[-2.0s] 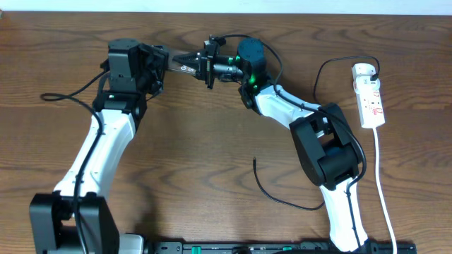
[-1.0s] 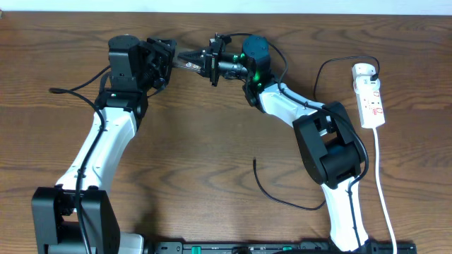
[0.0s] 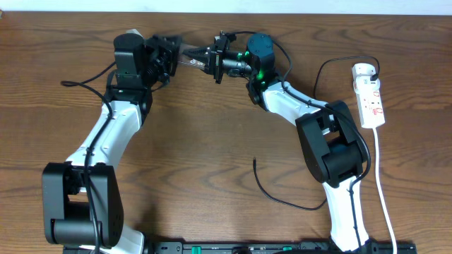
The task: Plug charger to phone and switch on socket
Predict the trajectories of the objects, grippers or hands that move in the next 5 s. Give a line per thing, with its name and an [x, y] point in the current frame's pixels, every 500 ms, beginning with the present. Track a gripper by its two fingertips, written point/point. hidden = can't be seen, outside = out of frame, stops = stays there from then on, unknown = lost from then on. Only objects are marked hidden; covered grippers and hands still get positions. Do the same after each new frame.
Galaxy smartphone: [179, 53] [179, 52] [179, 53] [179, 52] [179, 52] [179, 51] [179, 51] [179, 50] [181, 50] [168, 49] [146, 47]
robot's left gripper: [177, 48]/[179, 37] [178, 46]/[179, 40] [178, 47]/[179, 42] [175, 44]/[175, 41] [175, 43]/[175, 41] [175, 42]/[175, 41] [175, 42]/[175, 41] [175, 42]/[175, 41] [175, 42]/[175, 41] [162, 41]/[162, 40] [146, 37]/[146, 36]
robot's right gripper: [185, 54]/[185, 54] [185, 54]/[185, 54] [185, 54]/[185, 54] [185, 53]/[185, 54] [185, 53]/[185, 54] [185, 53]/[185, 53] [185, 52]/[185, 54] [185, 51]/[185, 57] [185, 38]/[185, 69] [188, 36]/[188, 67] [208, 49]/[215, 75]

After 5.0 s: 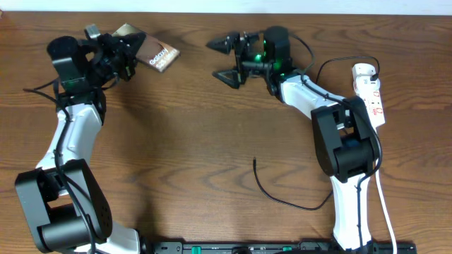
Galaxy smartphone: [146, 47] [156, 64] [170, 78] [186, 90] [203, 102] [203, 102] [194, 99] [189, 97] [186, 99] [180, 98] [180, 98]
robot's left gripper: [146, 37]/[146, 36] [165, 56]/[165, 55] [180, 65]/[180, 64] [207, 91]/[207, 90] [211, 92]/[211, 92] [211, 92]/[211, 92] [200, 87]/[200, 87] [195, 88]/[195, 87] [193, 90]/[193, 90] [186, 88]/[186, 87] [186, 88]/[186, 87]
robot's right gripper: [208, 49]/[215, 75] [224, 88]/[245, 106] [270, 80]/[303, 88] [266, 101]/[301, 103] [245, 128]/[276, 127] [247, 144]/[278, 144] [243, 150]/[274, 147] [239, 154]/[269, 149] [242, 163]/[273, 159] [244, 167]/[275, 164] [242, 172]/[269, 171]

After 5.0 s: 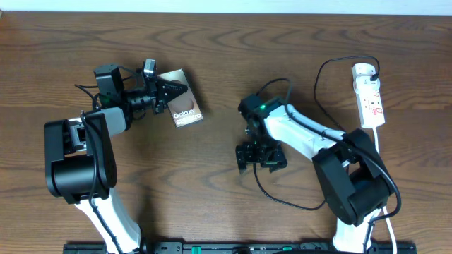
Galaxy smartphone: [180, 98] [180, 98] [180, 98] [180, 98] [180, 98] [180, 98] [180, 98] [180, 98] [179, 98] [171, 97] [166, 96]
black charger cable: [325, 138] [325, 138] [325, 138] [325, 138] [325, 138] [324, 138] [324, 138] [324, 138] [324, 137] [319, 131] [302, 124]
robot's left gripper: [186, 88]/[186, 87] [186, 88]/[186, 87] [186, 88]/[186, 87] [186, 88]/[186, 87] [186, 88]/[186, 87] [186, 88]/[186, 87] [186, 88]/[186, 87] [185, 87]/[185, 87] [185, 87]/[185, 86] [174, 85]/[174, 84] [170, 85]/[170, 85]
robot's right gripper: [242, 172]/[269, 171] [243, 174]/[265, 175] [246, 173]/[261, 174] [248, 172]/[257, 173] [249, 172]/[255, 172] [250, 172]/[252, 172] [251, 172]/[251, 172] [251, 172]/[251, 172] [251, 170]/[251, 170] [252, 148]/[252, 148] [222, 135]/[222, 135]

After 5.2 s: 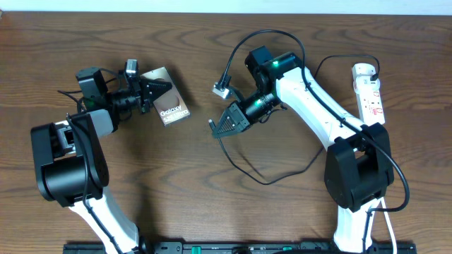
Galaxy smartphone: [166, 96] [164, 92] [163, 89] [165, 87] [169, 84] [171, 81] [170, 80] [170, 80] [173, 80] [176, 80] [177, 79]
black charger cable: [295, 123] [290, 124] [288, 125] [286, 125] [284, 125] [283, 124] [282, 122] stops
robot's left gripper: [170, 85]/[170, 84] [168, 79]/[168, 79] [168, 78]/[168, 77] [168, 77]/[168, 76] [177, 75]/[177, 75] [176, 69]/[176, 69] [176, 69]/[176, 68] [176, 68]/[176, 68] [176, 68]/[176, 68] [182, 68]/[182, 68] [182, 67]/[182, 67]
robot's right gripper: [215, 135]/[215, 135] [207, 131]/[207, 131] [205, 136]/[205, 136] [197, 139]/[197, 139] [195, 138]/[195, 138] [195, 137]/[195, 137] [191, 131]/[191, 131] [195, 126]/[195, 126] stops

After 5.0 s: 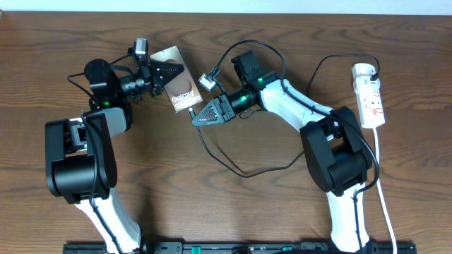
robot's left gripper: [182, 67]/[182, 67] [182, 67]/[182, 67] [183, 67]/[183, 67] [183, 67]/[183, 67] [183, 67]/[183, 67] [184, 70]/[184, 70] [185, 71]/[185, 70] [186, 69]/[186, 69] [186, 69]/[186, 69] [186, 69]/[186, 69] [188, 74]/[188, 74]

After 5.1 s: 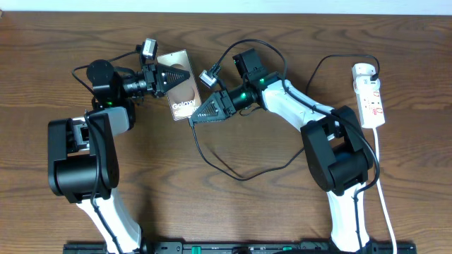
Galaxy smartphone: [179, 85] [179, 85] [176, 84] [172, 83] [169, 83] [169, 83] [172, 93] [174, 97] [174, 106] [174, 114] [174, 121]
robot's left gripper: [188, 74]/[188, 74] [188, 74]/[188, 74] [181, 73]/[181, 73] [179, 73]/[179, 72] [176, 72]/[175, 72] [176, 73]/[176, 73] [179, 85]/[179, 85] [175, 80]/[175, 80] [175, 100]/[175, 99] [176, 110]/[176, 109] [176, 114]/[176, 114]
robot's right gripper: [193, 118]/[194, 120] [193, 118]/[194, 120] [192, 118]/[196, 121] [199, 117]/[209, 121] [228, 122]/[250, 129] [263, 106]/[295, 110] [285, 95]/[323, 100] stops

